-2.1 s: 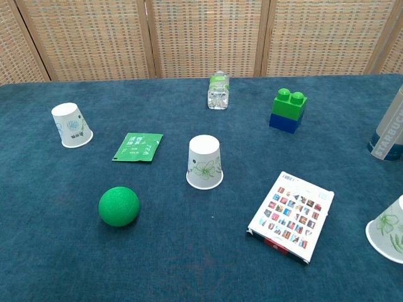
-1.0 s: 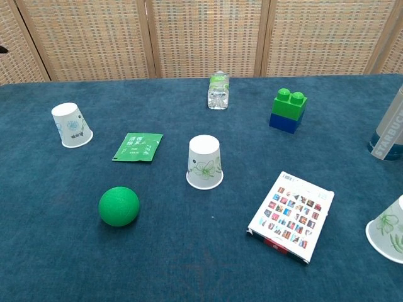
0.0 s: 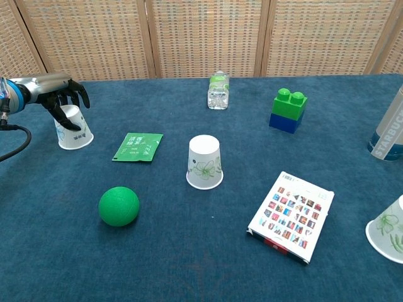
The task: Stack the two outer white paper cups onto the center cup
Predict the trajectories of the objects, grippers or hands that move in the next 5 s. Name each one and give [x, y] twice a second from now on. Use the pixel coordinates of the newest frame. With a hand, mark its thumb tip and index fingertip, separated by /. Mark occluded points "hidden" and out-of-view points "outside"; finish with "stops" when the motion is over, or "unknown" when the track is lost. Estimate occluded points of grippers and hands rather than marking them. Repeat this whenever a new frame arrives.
white paper cup with blue logo: [73, 127] [72, 121] [116, 92] [176, 103] [196, 117] [199, 123] [196, 137] [196, 137] [200, 146] [204, 158] [204, 159]
left robot hand: [81, 129]/[88, 108] [81, 123]/[86, 103] [122, 94]/[132, 67] [182, 105]/[195, 75] [205, 120]/[215, 91] [204, 128]/[216, 101] [202, 120]/[224, 63] [188, 110]/[210, 44] [193, 115]/[213, 53] [182, 110]/[201, 45] [138, 89]/[155, 20]

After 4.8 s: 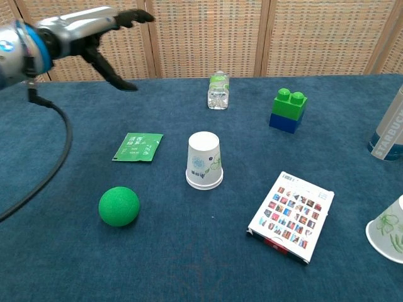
white paper cup with fern print: [395, 228] [395, 228] [395, 228] [395, 228] [398, 229] [386, 193] [316, 122] [234, 120] [208, 119] [205, 128] [204, 155]
right robot hand: outside outside [402, 223]/[350, 179] [402, 231]/[366, 183] [402, 238]/[388, 202] [399, 204]/[380, 174] [323, 130]/[305, 104] [237, 126]/[220, 104] [208, 126]/[193, 105] [205, 135]/[190, 115] [211, 135]/[177, 99]

